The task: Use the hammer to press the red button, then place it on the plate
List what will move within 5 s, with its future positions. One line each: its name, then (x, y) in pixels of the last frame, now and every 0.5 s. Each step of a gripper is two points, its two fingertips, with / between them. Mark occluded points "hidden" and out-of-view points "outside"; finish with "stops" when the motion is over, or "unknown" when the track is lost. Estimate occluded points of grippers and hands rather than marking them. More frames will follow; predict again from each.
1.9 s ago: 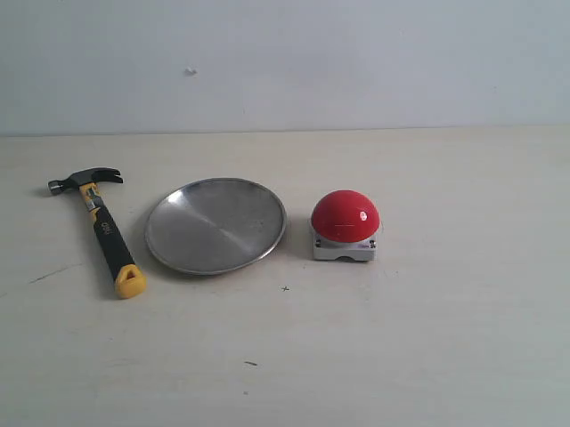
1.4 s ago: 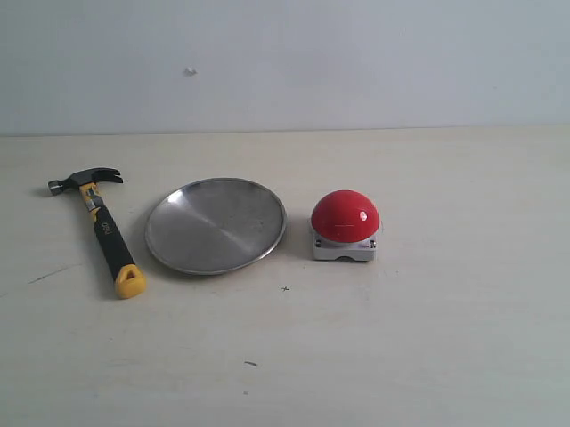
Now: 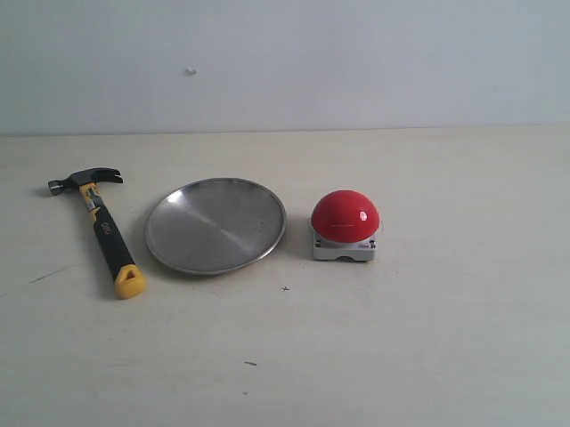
robot's left gripper: outside (77, 234)/(81, 231) (86, 237)/(89, 235) (89, 226)/(92, 223) (94, 188)/(95, 187) (52, 181)/(53, 180) (76, 187)/(79, 185) (83, 192)/(126, 165) (66, 197)/(108, 168) (68, 207)/(110, 180) (78, 211)/(112, 188)

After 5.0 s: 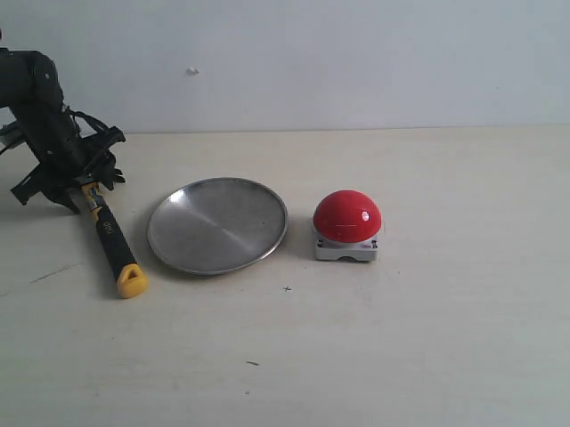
black and yellow claw hammer: (105, 228) (102, 233) (99, 237) (98, 239) (98, 239) (98, 238) (99, 235) (96, 233) (86, 232) (74, 225) (108, 220)
robot's left gripper: (78, 211)/(112, 188) (89, 207)/(108, 194) (88, 207)/(110, 200) (88, 208)/(110, 201) (88, 208)/(110, 201) (89, 206)/(111, 199) (90, 203)/(111, 196) (92, 198)/(113, 192) (89, 201)/(111, 196) (79, 184)/(101, 180) (128, 161)/(147, 155)

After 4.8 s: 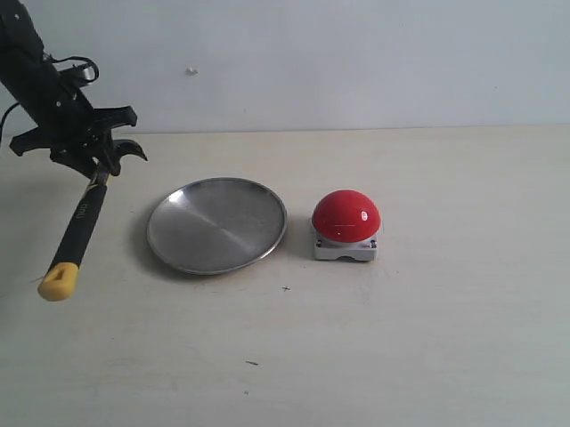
black and yellow claw hammer: (84, 216) (144, 225) (193, 237) (220, 245) (224, 246) (224, 246) (224, 246) (224, 246) (224, 246) (227, 247) (232, 247)
robot's left gripper: (100, 177)/(121, 171) (173, 176)/(187, 165) (216, 181)/(223, 165) (233, 180)/(238, 164) (232, 185)/(237, 170) stops
robot's right gripper: outside outside outside outside outside outside (364, 199)/(364, 199) (270, 249)/(287, 252) (209, 263)/(262, 266) (191, 265)/(245, 270) (201, 272)/(233, 276)

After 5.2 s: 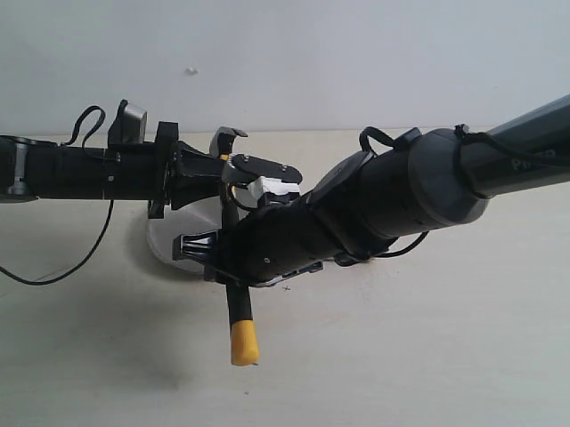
black and yellow claw hammer: (234, 247) (231, 237) (228, 226) (288, 186) (367, 169) (439, 202) (447, 231) (437, 224) (423, 220) (422, 204) (400, 204)
robot's left gripper: (232, 184)/(237, 169) (232, 184)/(238, 164) (221, 191)/(229, 162) (192, 201)/(199, 180) (155, 173)/(155, 173) outside outside stops
robot's right gripper: (206, 274)/(227, 276) (203, 270)/(224, 272) (200, 239)/(221, 241) (244, 211)/(264, 213) (343, 187)/(366, 185) (401, 211)/(426, 207) (411, 247)/(435, 242) (397, 242)/(421, 237) (393, 247)/(416, 243) (392, 134)/(417, 131) (375, 263)/(397, 258)

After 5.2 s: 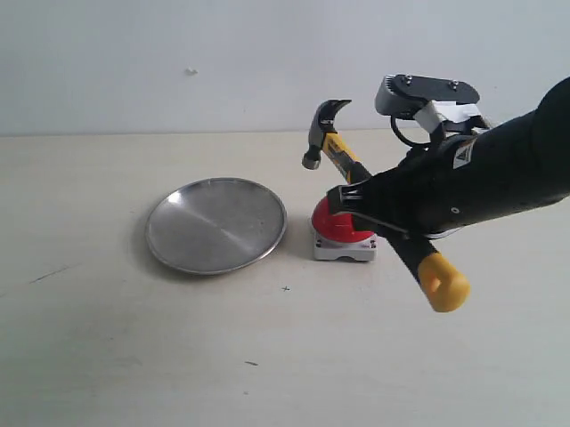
black and yellow claw hammer: (385, 209) (297, 176) (248, 189) (223, 203) (205, 206) (208, 216) (210, 222) (214, 223) (220, 222) stops
robot's right gripper: (357, 224)/(379, 223) (275, 188)/(297, 193) (221, 191)/(235, 203) (187, 187)/(199, 200) (184, 203)/(197, 215) (189, 220)/(201, 232) (186, 220)/(203, 237) (183, 206)/(215, 232) (186, 201)/(224, 230) (197, 211)/(240, 239) (215, 178)/(249, 186)

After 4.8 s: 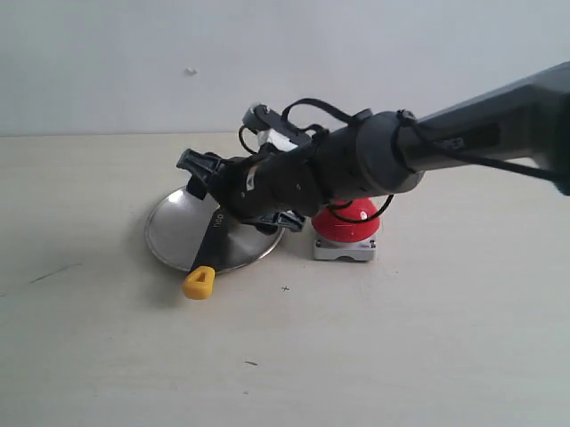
robot's right gripper: (195, 187)/(241, 214) (266, 167)/(267, 166) (338, 227)/(338, 227) (394, 209)/(395, 209) outside outside stops

